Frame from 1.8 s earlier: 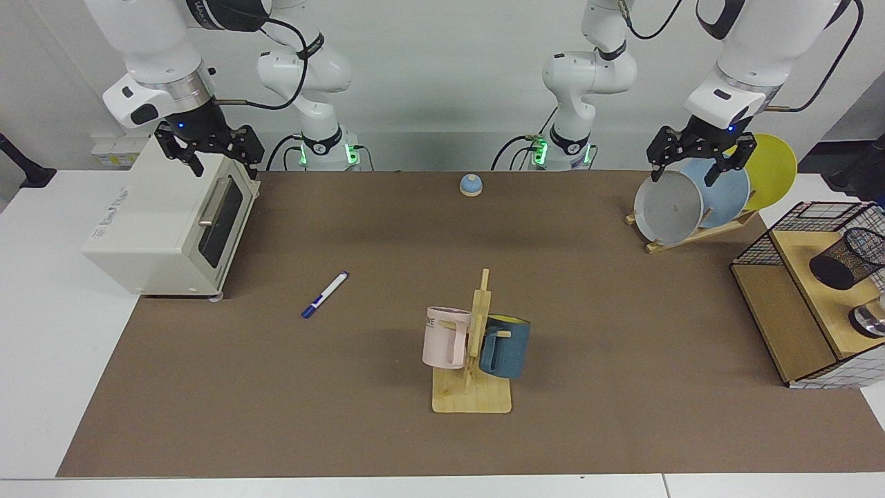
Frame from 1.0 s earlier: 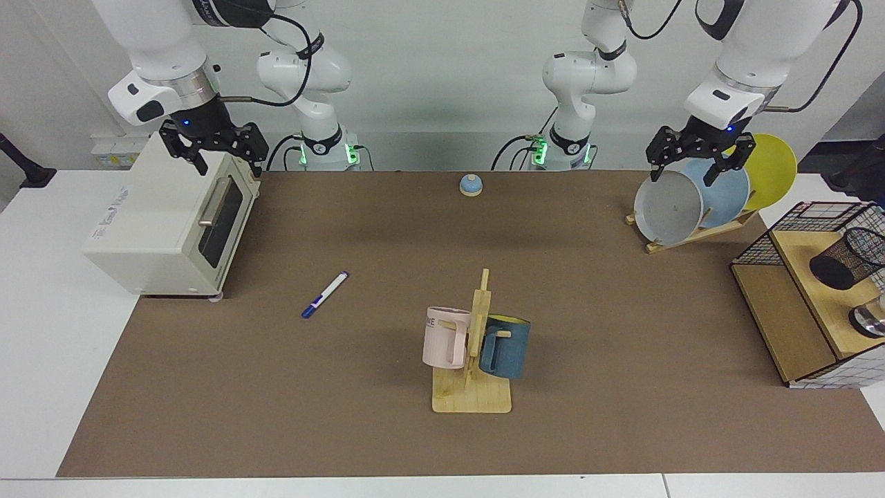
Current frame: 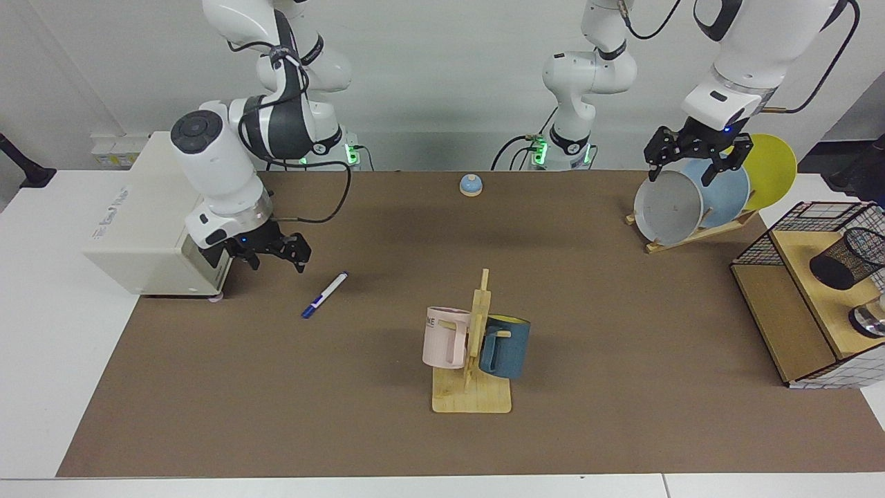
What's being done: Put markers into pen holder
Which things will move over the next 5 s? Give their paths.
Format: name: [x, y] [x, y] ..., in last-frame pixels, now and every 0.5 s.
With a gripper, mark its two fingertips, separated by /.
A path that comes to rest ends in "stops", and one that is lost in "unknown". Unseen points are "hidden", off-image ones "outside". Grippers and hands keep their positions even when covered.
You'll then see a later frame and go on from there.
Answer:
white marker with blue cap: [325, 295] [325, 295] [325, 295] [324, 293] [330, 289] [357, 282] [382, 256] [404, 234] [426, 217] [452, 206] [479, 197]
left gripper: [256, 268]/[301, 271] [273, 285]/[313, 292] [291, 299]/[319, 308] [302, 305]/[318, 311] [312, 306]/[323, 310] [339, 301]/[350, 305] [364, 275]/[375, 278] [391, 251]/[402, 252] [414, 237]/[425, 237] [435, 226]/[445, 225] [456, 215]/[464, 211]
right gripper: [651, 180]/[705, 184] [650, 180]/[703, 184] [648, 179]/[701, 183] [647, 178]/[700, 183] [643, 178]/[694, 184] [639, 178]/[691, 187] [639, 178]/[691, 187] [638, 178]/[690, 188] [635, 177]/[688, 190] [619, 171]/[669, 193] [598, 165]/[643, 194]

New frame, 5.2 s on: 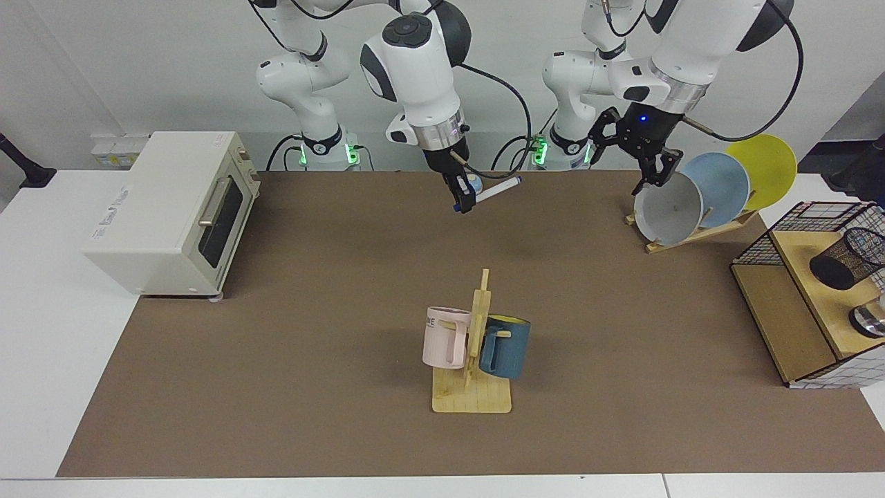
white marker with blue cap: [488, 194] [491, 190] [499, 182] [504, 177] [504, 176] [505, 176] [504, 177] [503, 177] [508, 179] [532, 186] [571, 194]
left gripper: [463, 212]/[470, 206] [466, 206]/[472, 200] [474, 197]/[479, 191] [479, 192]/[483, 186] [480, 191]/[485, 186] [481, 191]/[485, 185] [480, 192]/[484, 185] [480, 193]/[484, 181] [460, 213]/[458, 193] [396, 228]/[410, 216] [296, 232]/[342, 239]
right gripper: [592, 163]/[635, 194] [566, 159]/[596, 193] [544, 161]/[566, 190] [533, 163]/[548, 187] [528, 163]/[537, 184] [528, 166]/[532, 180] [530, 167]/[532, 178] [530, 167]/[532, 177] [535, 168]/[537, 179] [557, 173]/[560, 184] [594, 180]/[598, 191]

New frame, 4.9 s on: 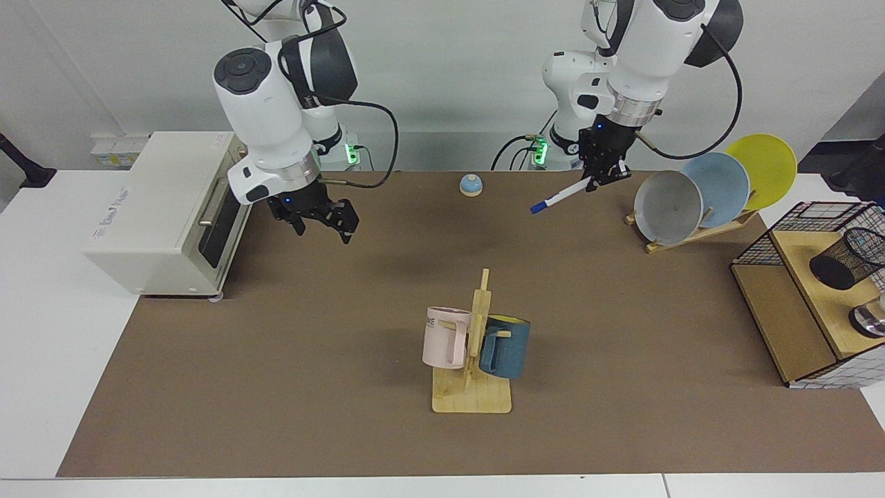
white marker with blue cap: [564, 194] [623, 197] [696, 191] [779, 192] [851, 196] [879, 211] [882, 229] [882, 241] [873, 251] [864, 257] [864, 257]
left gripper: [300, 234]/[346, 242] [264, 214]/[318, 212] [253, 195]/[308, 192] [238, 195]/[294, 194] [232, 195]/[290, 195] [230, 189]/[287, 190] [218, 182]/[272, 186] stops
right gripper: [588, 180]/[592, 191] [644, 181]/[649, 190] [717, 170]/[724, 178] [807, 170]/[816, 178] outside outside outside outside outside outside [779, 192]/[832, 210]

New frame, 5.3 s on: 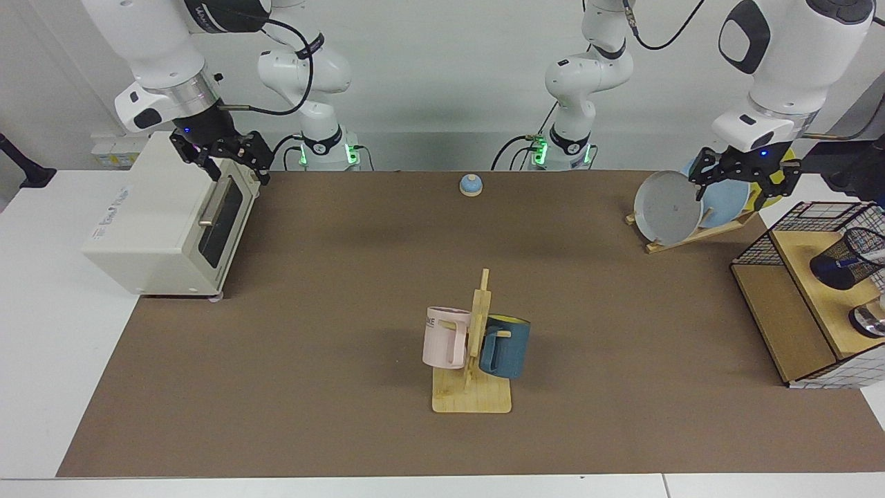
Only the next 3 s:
right gripper: [697, 198]/[758, 209] [650, 195]/[703, 197] [643, 190]/[696, 191] [639, 186]/[691, 188] stops

